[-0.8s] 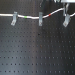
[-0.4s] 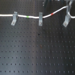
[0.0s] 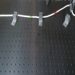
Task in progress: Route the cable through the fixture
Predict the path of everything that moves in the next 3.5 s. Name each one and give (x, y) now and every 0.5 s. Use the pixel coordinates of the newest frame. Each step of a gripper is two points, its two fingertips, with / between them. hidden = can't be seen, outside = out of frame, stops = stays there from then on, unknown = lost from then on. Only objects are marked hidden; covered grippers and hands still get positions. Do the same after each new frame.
white cable with colored bands: (42, 17) (43, 17) (43, 17) (43, 17) (43, 17) (44, 17) stops
robot gripper: (71, 12)/(72, 12) (70, 10)/(71, 10) (68, 10)/(69, 10) (68, 11)/(69, 11) (68, 11)/(69, 11) (67, 11)/(69, 11) (66, 12)/(68, 12) (65, 13)/(67, 13)

